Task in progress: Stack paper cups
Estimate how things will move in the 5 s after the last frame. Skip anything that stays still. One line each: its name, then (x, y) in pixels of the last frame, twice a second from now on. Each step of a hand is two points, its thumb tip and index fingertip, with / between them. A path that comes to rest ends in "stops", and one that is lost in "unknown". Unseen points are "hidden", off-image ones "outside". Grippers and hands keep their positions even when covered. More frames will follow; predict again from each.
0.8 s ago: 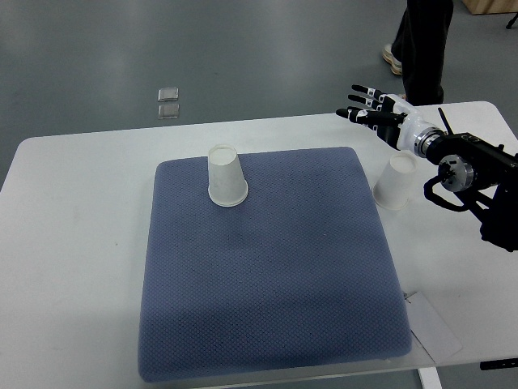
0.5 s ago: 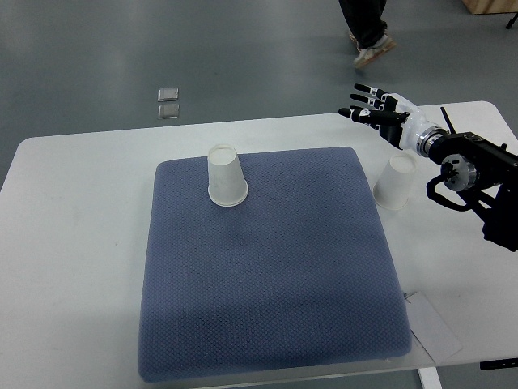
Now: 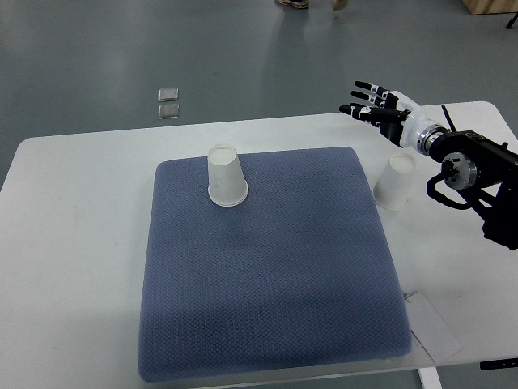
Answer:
white paper cup: (395, 183) (395, 183) (395, 183) (395, 183) (395, 183) (395, 183) (395, 183) (395, 183) (395, 183) (396, 183) (365, 173)
five-fingered robot hand: (353, 113)/(340, 108) (359, 109)/(347, 105) (364, 105)/(351, 102) (369, 113)/(356, 90) (382, 138)/(364, 88) (396, 166)/(369, 120) (410, 193)/(374, 153) (406, 193)/(374, 160) (404, 192)/(376, 163) (404, 189)/(380, 165) (373, 178)/(350, 157)

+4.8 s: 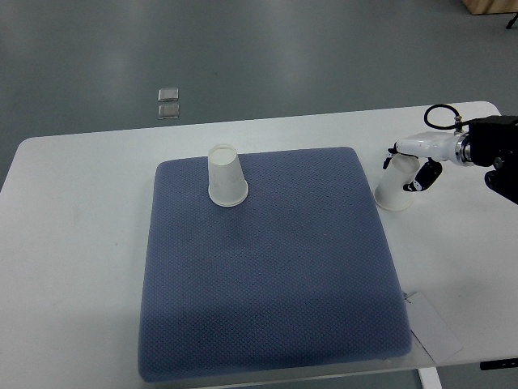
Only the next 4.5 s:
white paper cup: (397, 183) (320, 159) (244, 136) (201, 125) (209, 132) (217, 139) (222, 155) (227, 172) stops
five-fingered robot hand: (404, 188)/(384, 167) (329, 163)/(302, 143) (253, 139)/(221, 120) (211, 127)/(175, 109) (218, 134)/(184, 117) (224, 141)/(193, 125) (236, 139)/(199, 116) (249, 135)/(203, 101) (321, 90)/(297, 53) (377, 89)/(364, 85)

